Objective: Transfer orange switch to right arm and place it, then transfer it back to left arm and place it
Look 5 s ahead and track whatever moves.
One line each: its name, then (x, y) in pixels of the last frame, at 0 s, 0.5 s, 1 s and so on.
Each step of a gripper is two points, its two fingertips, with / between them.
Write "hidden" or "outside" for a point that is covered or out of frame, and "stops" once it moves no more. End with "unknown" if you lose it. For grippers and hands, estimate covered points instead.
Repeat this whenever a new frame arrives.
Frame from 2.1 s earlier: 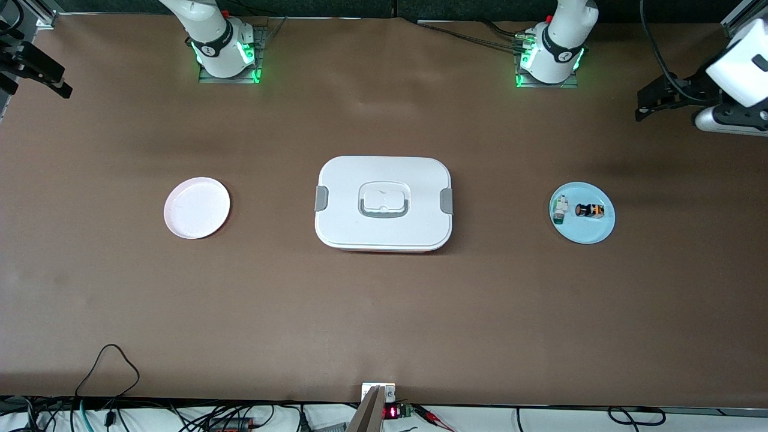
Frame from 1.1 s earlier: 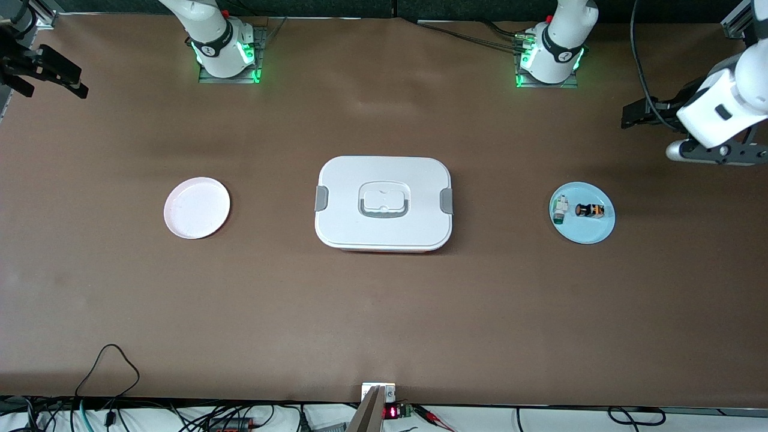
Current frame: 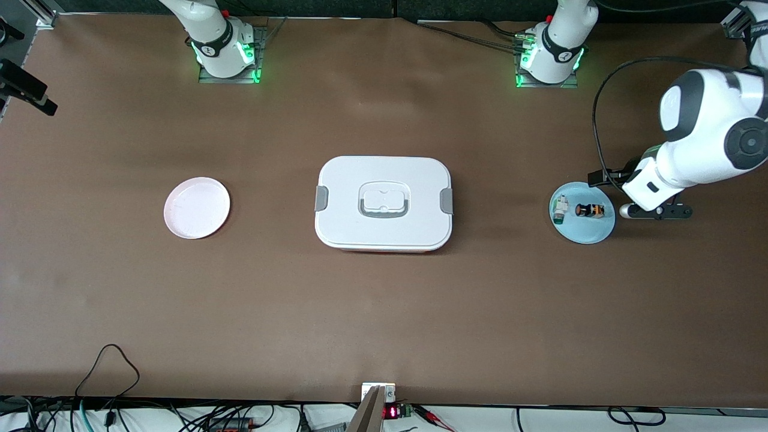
orange and black switch: (589, 210) (589, 210) (589, 210) (589, 210) (588, 209) (587, 209) (586, 209) (583, 208) (580, 200) (555, 172) (500, 121)
robot's left gripper: (591, 183)/(627, 183) (591, 197)/(624, 199) (585, 208)/(616, 210) (581, 210)/(611, 211) (576, 209)/(605, 210) (573, 207)/(602, 209) (575, 208)/(597, 210) (574, 209)/(596, 212) (572, 201)/(595, 206) (546, 169)/(568, 171) (490, 113)/(514, 106)
robot's right gripper: (4, 107)/(53, 111) (7, 111)/(56, 115) outside/(44, 116) outside/(34, 98) (9, 92)/(64, 94) (4, 95)/(59, 97) (0, 96)/(56, 99) (10, 112)/(64, 114) (15, 112)/(68, 116) (49, 137)/(97, 141) (68, 169)/(115, 173)

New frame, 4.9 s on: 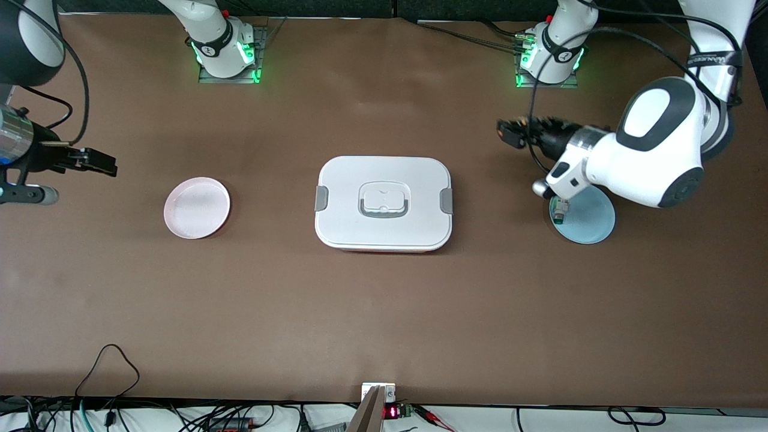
orange and black switch: (509, 131) (457, 72) (382, 79) (355, 90) (358, 94) (362, 97) stops
robot's left gripper: (498, 124)/(522, 118) (447, 74)/(471, 53) (360, 95)/(376, 61) (338, 102)/(353, 68) (344, 107)/(358, 72) (348, 112)/(362, 76) stops
robot's right gripper: (66, 169)/(113, 172) (92, 171)/(139, 171) (139, 175)/(181, 170) (188, 167)/(215, 159) (230, 167)/(233, 152) (264, 156)/(260, 133) (302, 138)/(301, 105) (328, 134)/(324, 103) (354, 133)/(356, 103) (356, 128)/(357, 100) (363, 118)/(360, 92)

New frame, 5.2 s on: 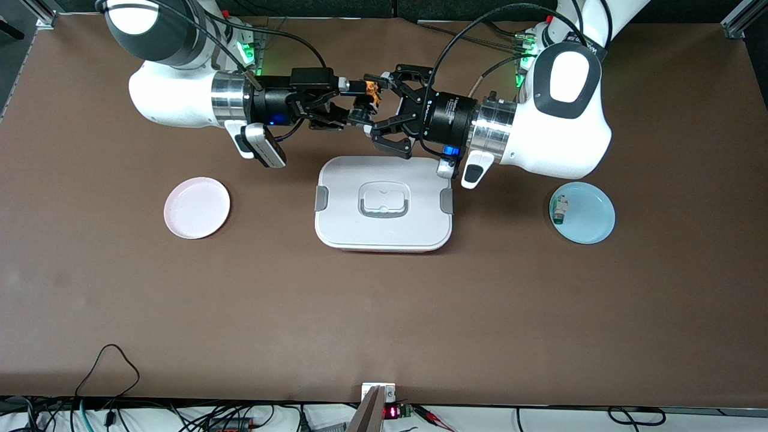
orange and black switch: (366, 103) (366, 104) (366, 104) (366, 104) (366, 105) (365, 106) (365, 107) (364, 106) (355, 110) (319, 128) (264, 154)
robot's left gripper: (350, 118)/(363, 81) (351, 120)/(364, 83) (351, 121)/(364, 84) (351, 121)/(364, 84) (352, 121)/(365, 84) (352, 121)/(365, 84) (351, 122)/(364, 85) (355, 135)/(372, 85) (386, 122)/(408, 76) (402, 83)/(434, 52) (428, 82)/(467, 67)
robot's right gripper: (369, 116)/(366, 89) (372, 115)/(370, 91) (368, 120)/(365, 96) (370, 118)/(368, 103) (370, 116)/(369, 105) (370, 116)/(369, 105) (370, 117)/(368, 106) (370, 116)/(368, 105) (364, 115)/(363, 103) (322, 138)/(326, 126) (255, 173)/(262, 161)

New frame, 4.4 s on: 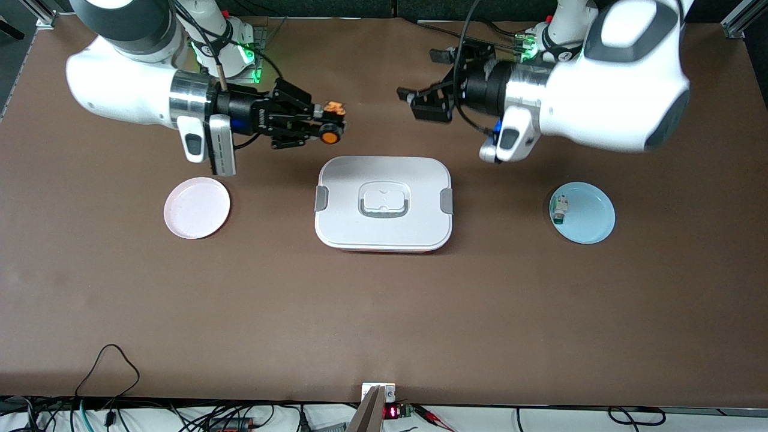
orange and black switch: (331, 122) (277, 148) (222, 174) (186, 189) (175, 198) hidden hidden (194, 200) stops
robot's left gripper: (399, 92)/(429, 57) (422, 80)/(459, 62) (446, 88)/(488, 78) (482, 94)/(526, 98) (560, 109)/(604, 121) (629, 123)/(678, 133) (628, 135)/(678, 146) (630, 142)/(681, 154) (621, 118)/(673, 129) stops
robot's right gripper: (335, 132)/(338, 119) (271, 165)/(278, 153) (211, 189)/(219, 177) (175, 196)/(181, 184) (168, 211)/(170, 199) (182, 216)/(184, 205) (192, 212)/(194, 201) (196, 211)/(197, 200) (194, 209)/(196, 195) (177, 218)/(188, 188) (163, 207)/(191, 184)

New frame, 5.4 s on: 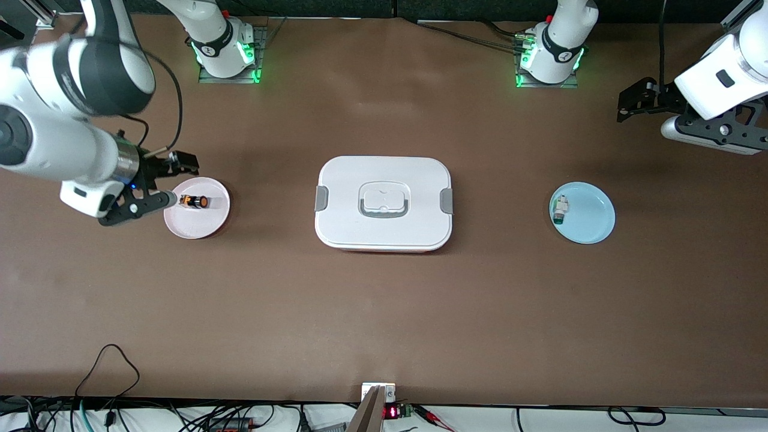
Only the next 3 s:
robot's right gripper: (155, 186)/(193, 173) (96, 180)/(145, 171) (44, 173)/(95, 178) (27, 170)/(73, 179) (36, 157)/(82, 163) (40, 145)/(85, 150) (30, 144)/(77, 148)

